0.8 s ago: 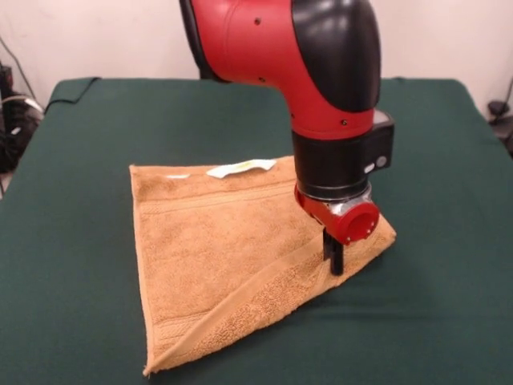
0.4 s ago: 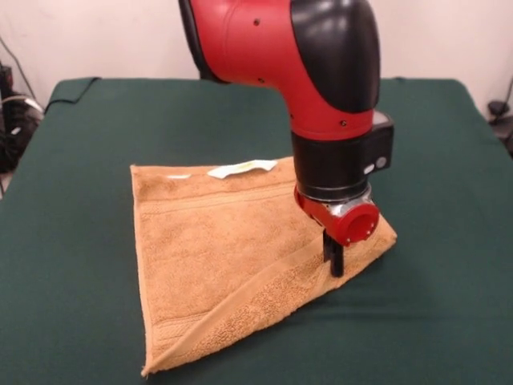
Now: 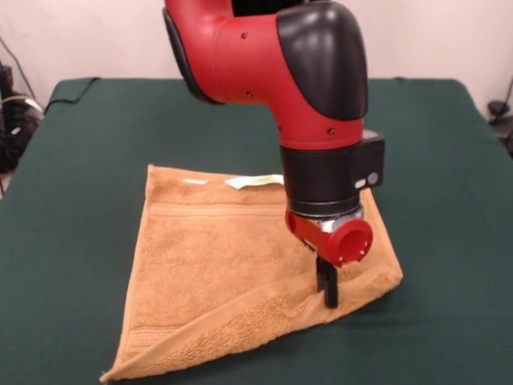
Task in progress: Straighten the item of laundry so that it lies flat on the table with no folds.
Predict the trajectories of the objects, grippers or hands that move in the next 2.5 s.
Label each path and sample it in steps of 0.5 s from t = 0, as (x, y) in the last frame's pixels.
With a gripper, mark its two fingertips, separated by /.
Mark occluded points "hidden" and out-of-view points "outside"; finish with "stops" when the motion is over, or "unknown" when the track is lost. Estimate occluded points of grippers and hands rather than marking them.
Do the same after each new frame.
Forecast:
orange towel: (247, 262) (244, 273) stops
gripper: (331, 310)/(331, 310) (325, 329)/(325, 329) (355, 336)/(333, 321) (345, 326)/(323, 312) (313, 268)/(294, 255) (271, 223)/(257, 210)

